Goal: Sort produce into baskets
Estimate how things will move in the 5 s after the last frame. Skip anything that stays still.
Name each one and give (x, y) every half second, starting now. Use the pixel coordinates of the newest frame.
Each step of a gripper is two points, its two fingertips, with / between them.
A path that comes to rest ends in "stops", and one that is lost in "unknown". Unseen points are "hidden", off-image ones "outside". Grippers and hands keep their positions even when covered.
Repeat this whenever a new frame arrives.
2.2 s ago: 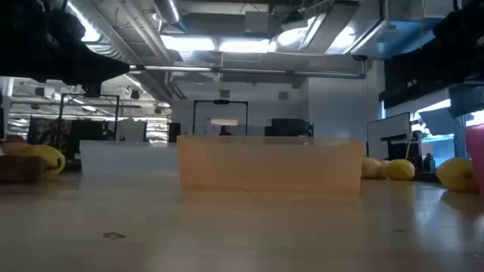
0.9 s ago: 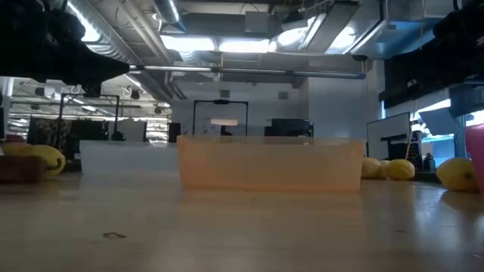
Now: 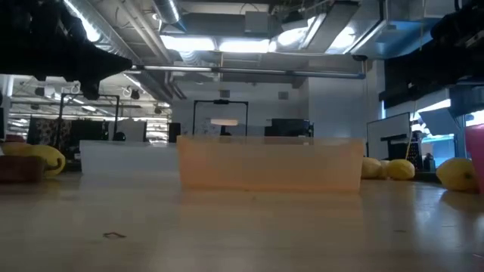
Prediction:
robot's left gripper: (131, 62)/(131, 61) (131, 57)/(131, 57) (131, 57)/(131, 57) (132, 51)/(125, 35) (139, 23)/(129, 3) (150, 30)/(137, 7) (89, 85)/(82, 63) (37, 133)/(38, 131) (14, 157)/(15, 164) (6, 174)/(4, 180) (22, 166)/(18, 168)
robot's right gripper: (384, 68)/(384, 68) (384, 68)/(384, 68) (383, 58)/(383, 59) (383, 52)/(383, 52) (384, 45)/(383, 46) (379, 50)/(379, 51) (379, 50)/(379, 51) (379, 51)/(378, 52) stops

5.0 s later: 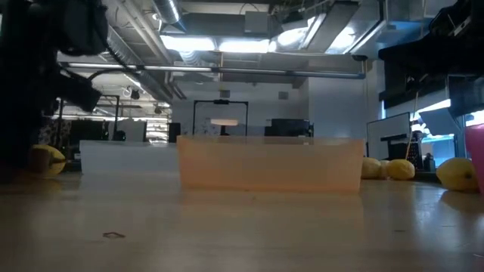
dark red carrot: (17, 164) (67, 110) (114, 88) (137, 92) (151, 108) (145, 134) (141, 155) (141, 162) stops
robot's left gripper: (22, 166)/(18, 168) (102, 110)/(99, 108) (141, 82)/(142, 85) (152, 86)/(157, 90) (166, 101)/(173, 104) (156, 133)/(163, 137) (148, 141)/(156, 146) (151, 129)/(161, 134) (155, 102)/(162, 101) (112, 117)/(112, 113) (63, 120)/(66, 124)
robot's right gripper: (378, 55)/(378, 55) (378, 57)/(378, 57) (375, 63)/(374, 63) stops

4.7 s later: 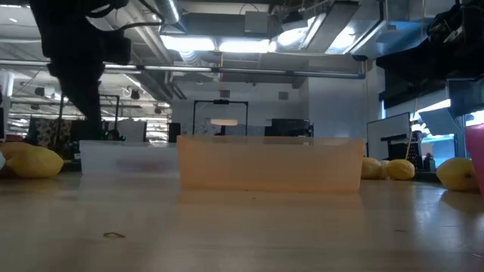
yellow lemon: (35, 162) (35, 162) (35, 162) (36, 162) (46, 159) (66, 152) (175, 102) (225, 100) (225, 129) (225, 159) hidden
robot's left gripper: (96, 124)/(97, 120) (45, 125)/(52, 133) (33, 143)/(41, 153) (36, 159)/(44, 168) (35, 161)/(38, 170) (72, 146)/(73, 149) (179, 100)/(179, 93) (224, 102)/(230, 98) (220, 137)/(227, 137) (214, 142)/(225, 141) (211, 105)/(220, 98)

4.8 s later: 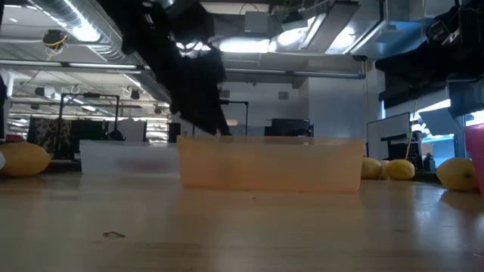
orange oval citrus fruit: (21, 159) (21, 159) (21, 159) (21, 159) (21, 159) (22, 159) (18, 159) (10, 158) (10, 156) (37, 157) (100, 162)
robot's left gripper: (217, 129)/(227, 127) (178, 83)/(182, 72) (110, 103)/(118, 99) (83, 112)/(95, 115) (46, 131)/(54, 144) (39, 140)/(42, 157) (31, 156)/(25, 172) (25, 154)/(16, 167) (26, 157)/(19, 163) (59, 147)/(53, 152) (109, 116)/(107, 117)

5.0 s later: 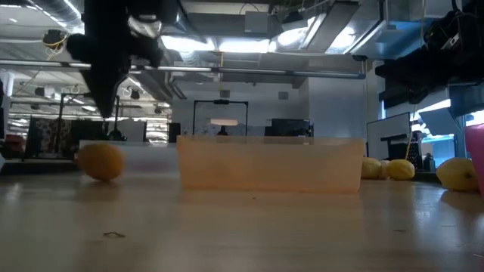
orange oval citrus fruit: (100, 162) (106, 162) (110, 162) (115, 163) (126, 160) (137, 140) (170, 117) (230, 93) (225, 145) (215, 161) (210, 167)
robot's left gripper: (109, 116)/(107, 117) (124, 110)/(122, 109) (120, 120)/(111, 118) (118, 155)/(107, 158) (123, 162)/(116, 165) (132, 141)/(127, 142) (173, 100)/(171, 97) (226, 88)/(227, 85) (221, 134)/(222, 136) (217, 142)/(219, 142) (212, 110)/(210, 107)

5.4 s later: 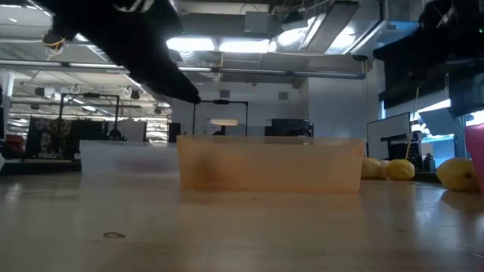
yellow lemon: (460, 174) (460, 174) (460, 174) (460, 174) (460, 174) (458, 174) (433, 164) (368, 120) (314, 118) (315, 153) hidden
robot's right gripper: (372, 54)/(372, 55) (373, 66)/(373, 66) (433, 115)/(433, 115) (454, 146)/(458, 144) (447, 161)/(459, 155) (457, 178)/(460, 168) (431, 159)/(432, 154) (365, 107)/(368, 107) (310, 112)/(314, 111) (313, 160)/(316, 155) (310, 146)/(315, 139)

